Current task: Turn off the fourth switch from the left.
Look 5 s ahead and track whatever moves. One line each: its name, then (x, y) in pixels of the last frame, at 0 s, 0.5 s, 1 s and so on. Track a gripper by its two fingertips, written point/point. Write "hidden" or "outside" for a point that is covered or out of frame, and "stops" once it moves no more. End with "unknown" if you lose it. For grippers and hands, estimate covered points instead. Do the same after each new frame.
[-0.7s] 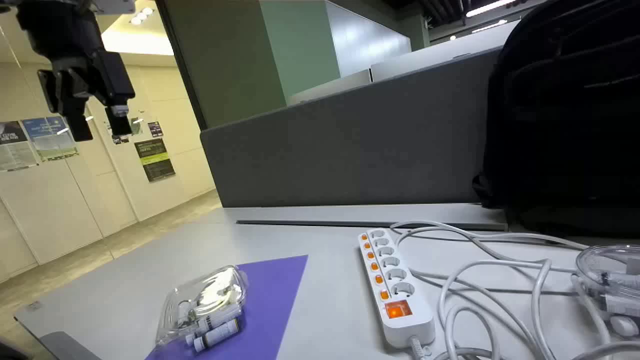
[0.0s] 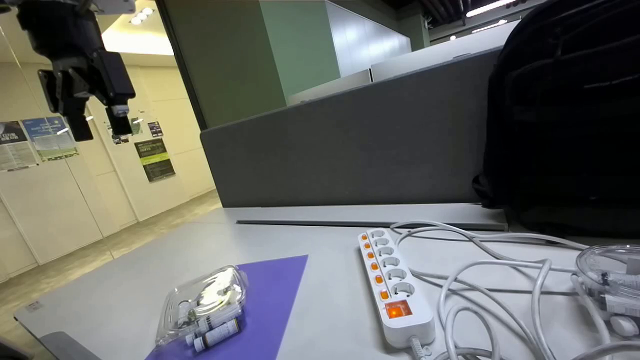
gripper: (124, 133)/(87, 138) (126, 132)/(89, 138) (215, 116)/(185, 126) (303, 131)/(271, 138) (341, 162)/(318, 163) (357, 183)/(352, 183) (356, 197)/(356, 197) (358, 201)/(358, 201) (364, 223)/(364, 223) (369, 235)/(369, 235) (371, 250)/(370, 250)

